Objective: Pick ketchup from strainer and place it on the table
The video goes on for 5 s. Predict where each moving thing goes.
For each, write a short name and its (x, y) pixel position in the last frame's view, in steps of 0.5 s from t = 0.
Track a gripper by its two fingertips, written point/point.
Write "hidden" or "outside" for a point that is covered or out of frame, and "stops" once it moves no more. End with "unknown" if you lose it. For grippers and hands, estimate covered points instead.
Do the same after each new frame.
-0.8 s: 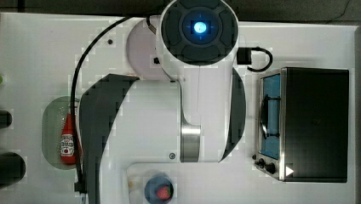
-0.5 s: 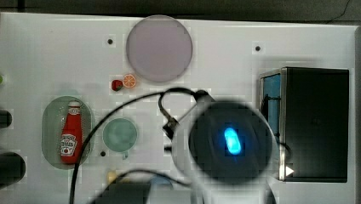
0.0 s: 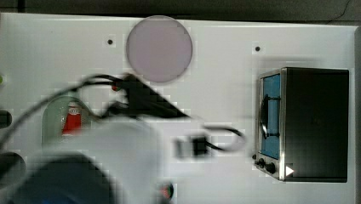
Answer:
red ketchup bottle: (71, 134) (71, 134) (71, 134) (71, 134) (72, 134) (73, 134) (74, 134) (70, 125) (98, 101) (174, 101) (214, 107)
gripper: (170, 145)/(133, 116) (99, 140)/(67, 130) (56, 141)/(25, 139) (73, 141)/(46, 141) (84, 145)/(59, 141) (82, 144)/(62, 141) (83, 146)/(65, 143) (70, 143)/(50, 138) (101, 117)/(79, 112) (199, 108)/(181, 98) (222, 124)/(206, 115)

